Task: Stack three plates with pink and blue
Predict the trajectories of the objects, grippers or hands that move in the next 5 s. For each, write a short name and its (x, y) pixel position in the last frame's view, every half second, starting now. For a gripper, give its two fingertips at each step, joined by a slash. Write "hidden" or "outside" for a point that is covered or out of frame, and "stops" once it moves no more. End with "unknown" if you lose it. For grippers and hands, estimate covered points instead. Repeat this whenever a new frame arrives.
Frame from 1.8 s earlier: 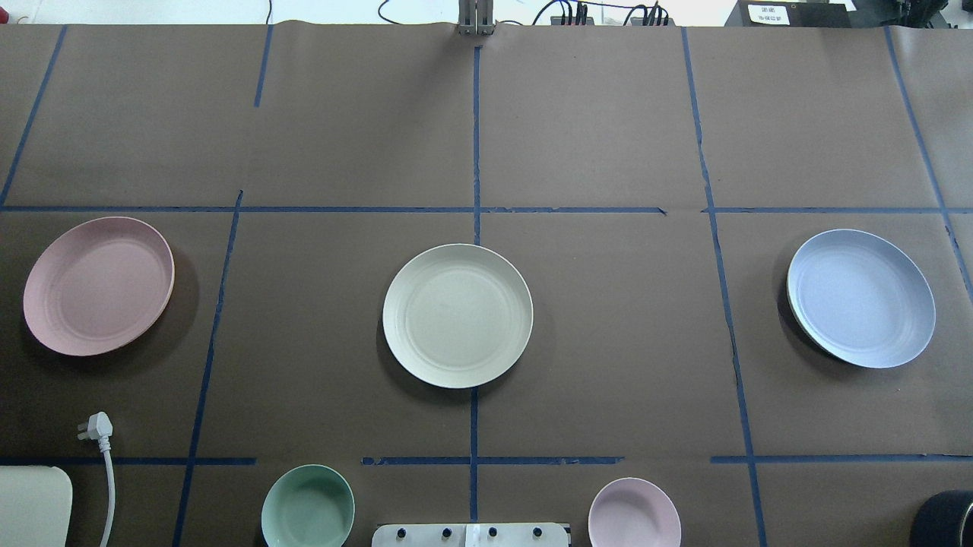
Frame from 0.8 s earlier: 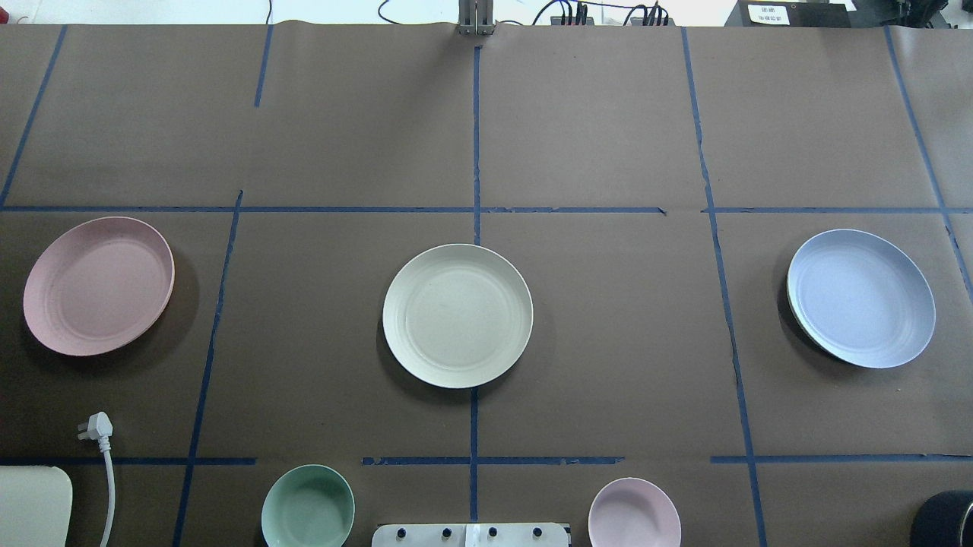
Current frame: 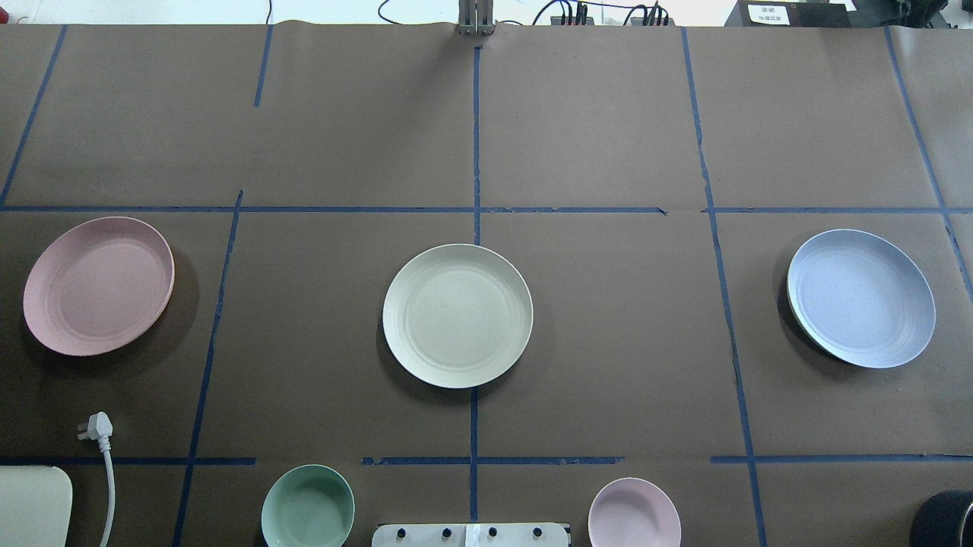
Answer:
pink plate: (99, 286) (99, 286) (99, 286) (99, 286) (96, 289) (88, 278) (98, 247) (190, 204) (330, 241) (414, 274) (438, 296)
robot's left gripper: outside outside/(36, 259) (7, 282)/(58, 274) (14, 289)/(62, 282) (31, 296)/(38, 295) (20, 289)/(23, 289) (14, 262)/(17, 261) (110, 222)/(113, 221) (282, 264)/(285, 262) (352, 307)/(354, 305) (378, 333)/(380, 331)
robot's right gripper: outside outside outside outside outside outside outside outside outside outside (939, 231)/outside

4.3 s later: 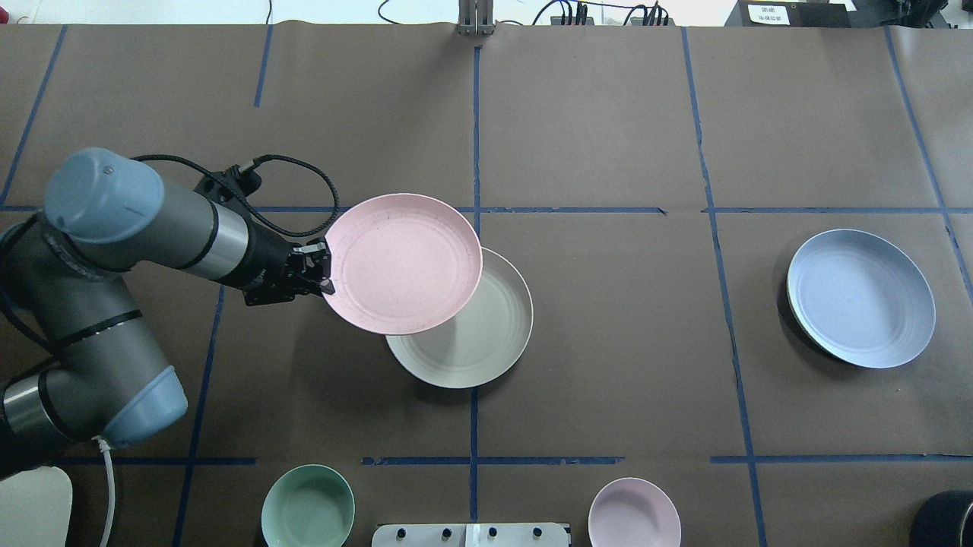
pink plate: (401, 263) (426, 285) (451, 307) (458, 311) stops
blue plate: (861, 298) (861, 298) (861, 298) (861, 298) (861, 298) (857, 297) (849, 295) (841, 293) (824, 271) (775, 219) (670, 197)
robot's left gripper: (324, 288)/(326, 286) (369, 324)/(372, 322) (379, 336)/(383, 334) (361, 341)/(399, 319) (340, 326)/(390, 296) (334, 324)/(386, 293) (332, 322)/(384, 291) (328, 315)/(379, 283) (267, 284)/(319, 254) (158, 252)/(213, 232) (67, 244)/(124, 234)
robot's right gripper: outside (964, 221)/outside (923, 239)/outside (909, 259)/(963, 259) (908, 288)/(960, 288) (903, 303)/(956, 302) (908, 307)/(940, 307) (912, 305)/(918, 305) (892, 277)/(895, 277) (850, 224)/(852, 225) (738, 217)/(740, 219)

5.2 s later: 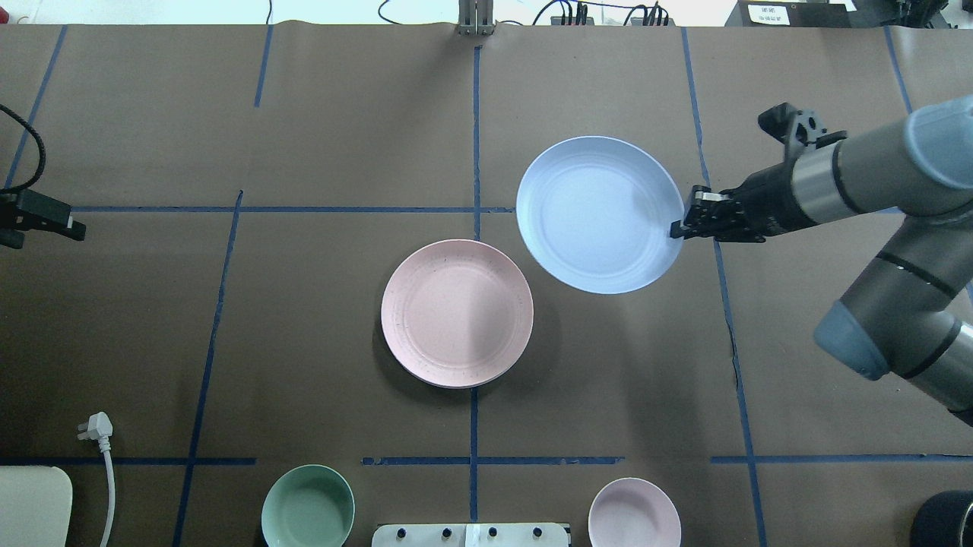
blue plate: (601, 214) (488, 252) (458, 278) (456, 299) (457, 307) stops
robot's left gripper: (22, 240)/(79, 233) outside/(8, 242) outside outside outside outside outside outside outside outside outside
robot's right gripper: (667, 233)/(669, 234) (553, 271)/(556, 272) (527, 293)/(530, 294) (525, 312)/(528, 313) (512, 292)/(550, 304) (582, 225)/(640, 234) (734, 196)/(793, 186) (897, 193)/(952, 178) outside outside outside

